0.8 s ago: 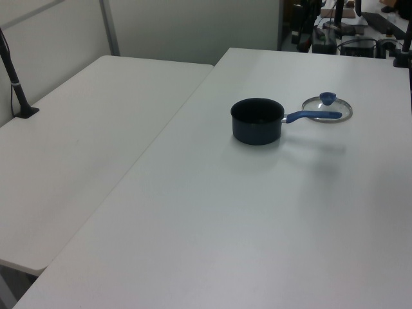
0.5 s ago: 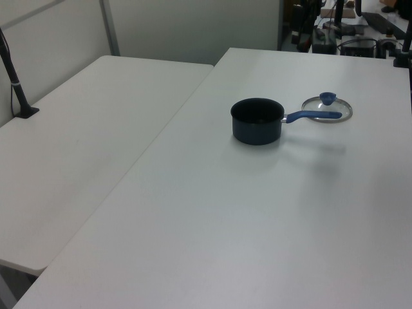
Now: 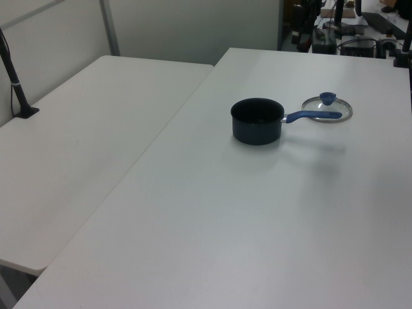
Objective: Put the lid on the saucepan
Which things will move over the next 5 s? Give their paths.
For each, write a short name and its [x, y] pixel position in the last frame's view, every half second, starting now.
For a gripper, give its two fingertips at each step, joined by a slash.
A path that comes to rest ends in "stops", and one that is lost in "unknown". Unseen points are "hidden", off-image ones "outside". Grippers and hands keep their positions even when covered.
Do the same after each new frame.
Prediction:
glass lid with blue knob: [327, 109] [327, 109] [327, 109] [327, 108] [327, 103] [308, 80] [267, 84] [253, 98] [256, 102] [257, 108] [257, 109]
gripper: [308, 35]/[296, 44] [324, 41]/[322, 53] [325, 79]/[322, 92] [327, 90]/[326, 103] [329, 95]/[328, 106] [321, 70]/[319, 77] [270, 72]/[265, 80] [258, 90]/[253, 100] [261, 89]/[258, 100] [262, 91]/[258, 106] [272, 64]/[265, 81]

